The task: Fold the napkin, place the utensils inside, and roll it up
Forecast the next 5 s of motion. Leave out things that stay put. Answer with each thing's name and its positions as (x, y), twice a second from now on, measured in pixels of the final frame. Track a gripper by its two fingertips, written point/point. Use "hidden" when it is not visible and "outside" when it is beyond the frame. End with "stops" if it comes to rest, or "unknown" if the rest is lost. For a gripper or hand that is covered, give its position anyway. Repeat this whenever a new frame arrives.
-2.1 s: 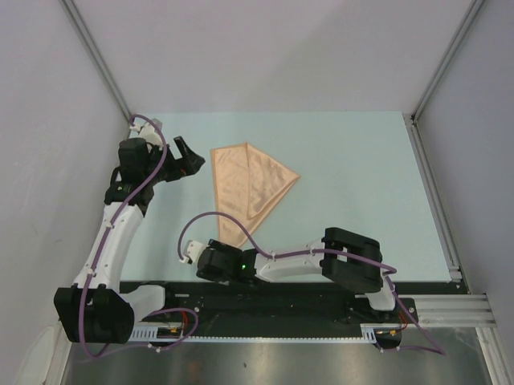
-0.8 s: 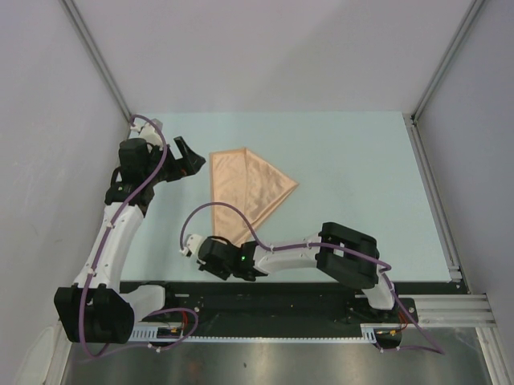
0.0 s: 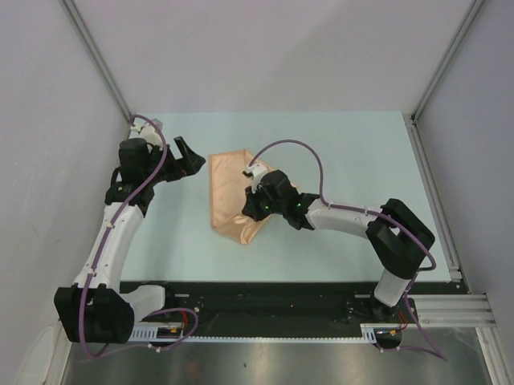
peach cloth napkin: (245, 194) (247, 190) (248, 188) (248, 188) (248, 188) (248, 188) (248, 188) (256, 193) (267, 203) (271, 208) (271, 208)
robot's left gripper: (180, 166)/(203, 159) (181, 166)/(203, 159) (181, 166)/(203, 159) (181, 166)/(203, 159) (181, 166)/(204, 159) (182, 166)/(204, 160) (183, 167)/(205, 160) (184, 167)/(206, 161) (207, 197)/(227, 191) (216, 228)/(234, 221) (217, 233)/(234, 226)
robot's right gripper: (244, 210)/(244, 210) (272, 188)/(272, 188) (285, 186)/(285, 186) (285, 185)/(294, 184) (283, 181)/(298, 177) (281, 181)/(293, 177) (285, 181)/(288, 180) (292, 194)/(292, 194) (299, 228)/(299, 228) (298, 228)/(316, 232) (283, 239)/(294, 242)

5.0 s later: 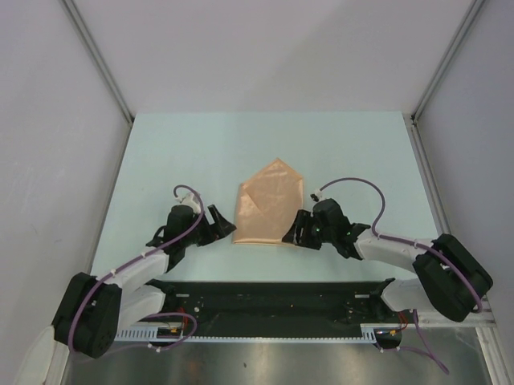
robot's left gripper: (217, 233)/(234, 227) (218, 233)/(234, 226) (221, 235)/(234, 230) (232, 238)/(238, 235) (235, 239)/(240, 236) (240, 238)/(240, 238) (240, 238)/(240, 238) (239, 237)/(239, 237) (237, 238)/(237, 238) stops
robot's right gripper: (283, 239)/(295, 242) (287, 241)/(290, 241) (292, 239)/(293, 239) (292, 239)/(293, 239) (292, 240)/(293, 240) (292, 240)/(295, 240) (282, 226)/(299, 223) (236, 241)/(255, 223) (234, 245)/(251, 225) (233, 243)/(251, 224) (238, 241)/(255, 224)

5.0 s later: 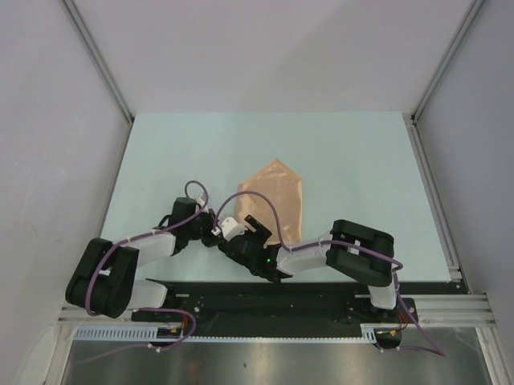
robot's left gripper: (235, 237)/(235, 237) (234, 236)/(234, 236) (233, 236)/(233, 236) (225, 237)/(237, 229) (208, 235)/(224, 227) (211, 238)/(228, 234) (217, 240)/(234, 238) (226, 238)/(239, 237) (230, 236)/(239, 235) (232, 232)/(237, 231) (231, 230)/(231, 230)
robot's right gripper: (239, 241)/(255, 224) (250, 239)/(265, 226) (257, 239)/(260, 235) (254, 237)/(254, 237) stops

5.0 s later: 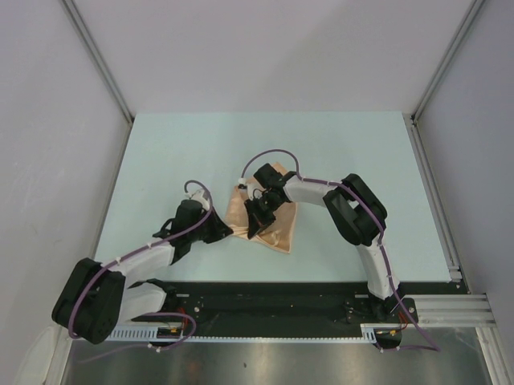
robot's left gripper: (231, 230)/(231, 230) (230, 229)/(230, 229) (230, 229)/(230, 229) (230, 229)/(230, 229) (229, 229)/(229, 229) (230, 228)/(230, 228) (230, 228)/(230, 228) (224, 224)/(231, 221) (213, 227)/(225, 224) (222, 237)/(236, 235) (237, 240)/(251, 236)
robot's right gripper: (251, 237)/(251, 237) (250, 239)/(254, 238) (259, 244)/(267, 240) (261, 247)/(272, 239) (252, 248)/(261, 234) (249, 244)/(257, 229) (250, 239)/(253, 233) (251, 238)/(251, 238) stops

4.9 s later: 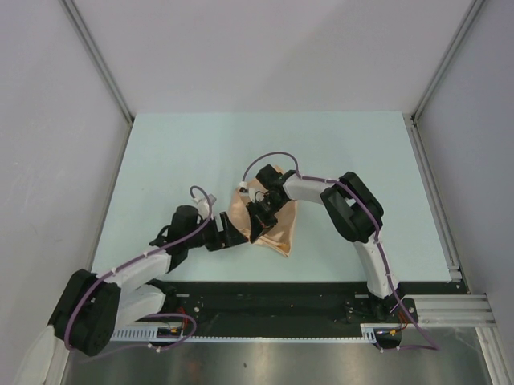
robot's left gripper: (233, 242)/(247, 239) (242, 233)/(255, 228) (239, 230)/(253, 227) (238, 224)/(250, 221) (236, 225)/(249, 222) (236, 226)/(248, 223) (235, 226)/(247, 223) (234, 226)/(246, 223) (234, 225)/(247, 222) (218, 220)/(235, 216) (217, 228)/(233, 225)
robot's right gripper: (253, 241)/(253, 241) (253, 241)/(253, 241) (253, 241)/(253, 241) (253, 241)/(253, 241) (251, 241)/(254, 240) (261, 239)/(268, 238) (260, 235)/(271, 227) (252, 237)/(262, 224) (258, 234)/(259, 233) stops

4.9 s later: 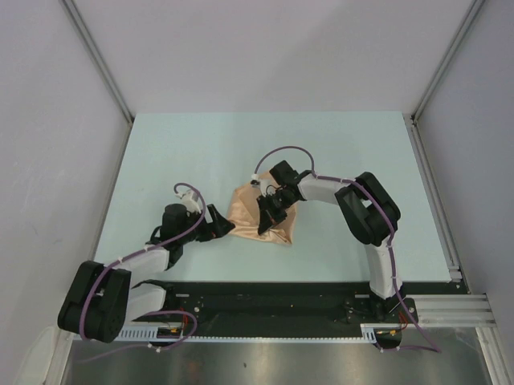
robot's left gripper: (216, 229)/(233, 225) (223, 224)/(233, 221) (231, 223)/(231, 223) stops
robot's right gripper: (260, 233)/(260, 233) (261, 233)/(261, 233) (259, 233)/(262, 233) (272, 226)/(286, 218) (281, 241)/(296, 233) (288, 239)/(292, 237) (291, 236)/(293, 235) (292, 233)/(305, 228) (259, 228)/(271, 213) (249, 245)/(255, 230) (252, 236)/(258, 222)

